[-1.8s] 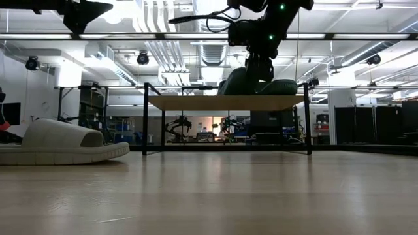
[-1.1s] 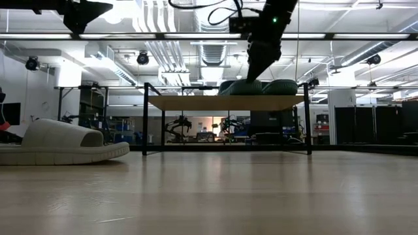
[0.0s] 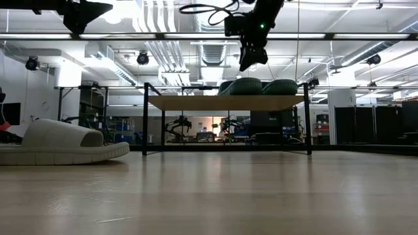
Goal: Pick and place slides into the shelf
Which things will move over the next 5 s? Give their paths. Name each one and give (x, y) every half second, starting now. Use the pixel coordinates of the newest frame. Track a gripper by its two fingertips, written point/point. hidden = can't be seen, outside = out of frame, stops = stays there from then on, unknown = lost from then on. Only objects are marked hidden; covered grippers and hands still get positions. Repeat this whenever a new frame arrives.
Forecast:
robot's right gripper: (242, 69)/(241, 63) (241, 74)/(240, 69) (241, 81)/(239, 76) (238, 84)/(237, 81) (241, 81)/(241, 81) (245, 82)/(245, 82) (245, 81)/(244, 79) (247, 80)/(246, 77) (249, 81)/(248, 78) (249, 80)/(249, 80) (250, 78)/(250, 78)

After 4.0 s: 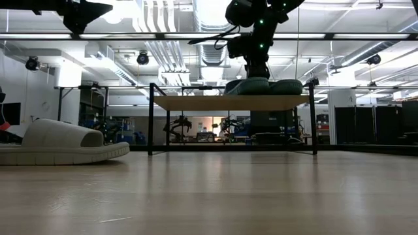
robot's left gripper: (111, 10)/outside (111, 10)/outside (111, 10)/outside (111, 10)/outside (111, 10)/outside (111, 11)/outside (111, 8)/outside (112, 12)/outside (113, 17)/(109, 3) (117, 38)/(115, 17) (109, 70)/(116, 44)
robot's right gripper: (249, 81)/(248, 78) (249, 80)/(249, 80) (250, 78)/(250, 78) (250, 78)/(250, 78) (253, 82)/(255, 79) (255, 80)/(257, 75) (215, 31)/(217, 36) outside outside outside outside

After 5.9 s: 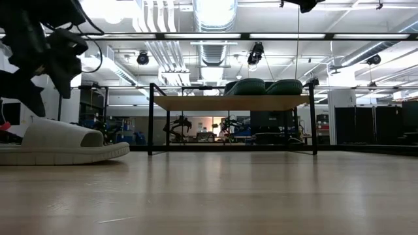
beige slide sandal: (57, 145) (58, 145) (60, 145) (66, 127) (79, 99) (92, 68) (97, 54) (107, 51) (126, 42) (149, 33) (162, 28)
robot's left gripper: (51, 110)/(73, 95) (72, 122)/(92, 106) (80, 135)/(96, 123) (94, 112)/(94, 111) (111, 48)/(111, 48) (112, 35)/(112, 35) (110, 33)/(110, 33) (119, 28)/(119, 28) (153, 16)/(153, 16) (168, 10)/(168, 10) (168, 10)/(168, 10)
robot's right gripper: outside outside outside/(270, 1) outside/(270, 1) outside (246, 6)/(243, 1) (235, 6)/outside (229, 14)/outside (228, 13)/outside (244, 20)/(236, 5) (246, 12)/outside

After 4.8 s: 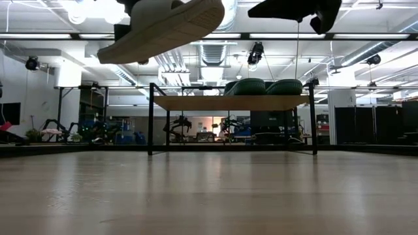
beige slide sandal: (162, 27) (163, 28) (163, 28) (163, 27) (163, 27) (164, 26) (167, 25) (171, 28) (175, 30) (182, 27) (191, 27)
robot's left gripper: (167, 9)/(167, 9) (168, 10)/(168, 10) (168, 10)/(168, 10) (168, 10)/(168, 10) (168, 10)/(168, 10) (168, 10)/(168, 10) (167, 11)/(167, 0) (158, 8)/outside (140, 3)/outside outside outside
robot's right gripper: (247, 14)/outside (237, 9)/outside (226, 14)/outside (209, 18)/outside (207, 18)/outside (209, 18)/(208, 16) (208, 17)/(208, 15) (209, 17)/(208, 16) (211, 19)/(210, 17) (210, 12)/(210, 11) (215, 13)/(215, 12)

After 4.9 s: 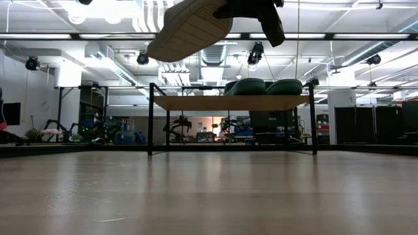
beige slide sandal: (191, 27) (194, 30) (199, 30) (197, 23) (198, 12) (203, 16) (205, 15) (204, 13) (202, 13) (203, 22) (204, 36)
robot's left gripper: outside outside (108, 13)/(102, 0) outside outside stops
robot's right gripper: (215, 13)/(215, 12) (216, 13)/(216, 12) (219, 13)/(219, 12) (216, 0)/outside outside outside outside outside outside (202, 2)/(203, 1) (203, 17)/(204, 16)

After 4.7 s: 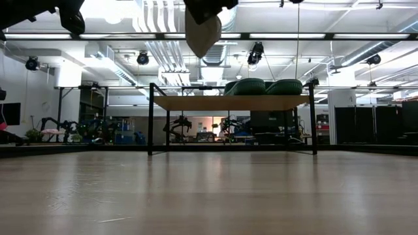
beige slide sandal: (203, 27) (204, 43) (206, 59) (208, 59) (210, 62) (207, 72) (208, 76) (207, 78) (210, 81) stops
robot's right gripper: (202, 7)/(203, 7) (204, 21)/(204, 20) (205, 43)/(206, 43) (207, 50)/(208, 49) (211, 47)/(212, 46) (207, 63)/(207, 62) (209, 65)/(209, 64) (208, 71)/(208, 70) (213, 76)/(213, 75) stops

